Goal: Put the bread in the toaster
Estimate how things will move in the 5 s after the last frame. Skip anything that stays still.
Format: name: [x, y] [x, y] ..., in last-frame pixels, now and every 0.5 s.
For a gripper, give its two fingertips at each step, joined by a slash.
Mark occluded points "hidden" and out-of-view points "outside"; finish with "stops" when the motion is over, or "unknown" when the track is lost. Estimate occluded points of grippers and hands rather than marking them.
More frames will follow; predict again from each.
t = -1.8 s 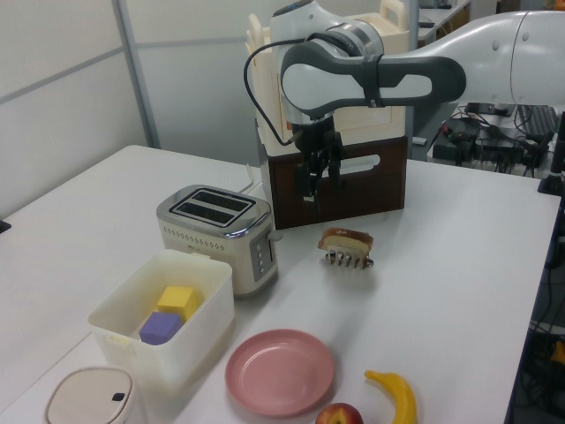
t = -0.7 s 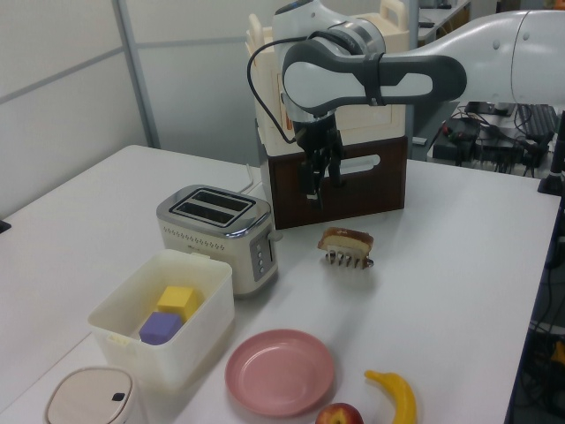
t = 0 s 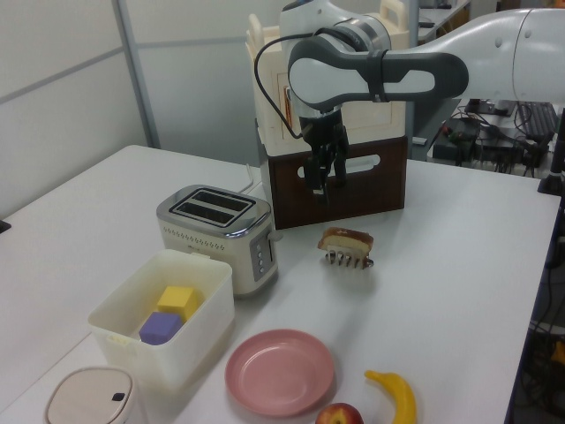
slice of bread: [345, 246] [345, 246] [345, 246] [345, 246] [345, 246] [345, 246] [342, 239] [330, 217] [312, 188] [283, 166] [246, 153]
gripper: [341, 179]/[324, 202] [341, 178]/[324, 201] [348, 168]/[331, 191] [355, 185]/[340, 211] [359, 206]/[347, 234] [359, 224]/[351, 247] [351, 227]/[350, 230] [342, 206]/[341, 209] [323, 165]/[322, 167] [299, 155]/[297, 156] [254, 143]/[251, 144]

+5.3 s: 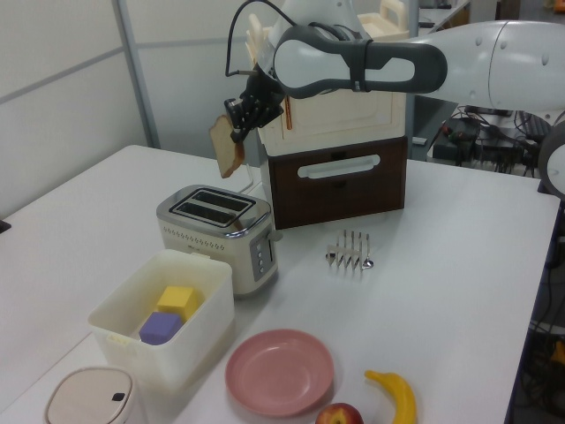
slice of bread: [227, 147] [211, 165] [209, 177] [208, 179] [211, 197] [214, 198] [214, 200] [210, 204] [211, 203] [210, 207] [210, 208]
gripper: [239, 139]/[236, 139] [221, 158]/[218, 158] [221, 168]/[218, 169] [225, 173]/[222, 173] [228, 193]/[225, 193] [229, 193]/[226, 194] [234, 199]/[231, 200] [229, 206]/[227, 207] [235, 196]/[228, 198] [249, 189]/[218, 197] [248, 177]/[216, 184]

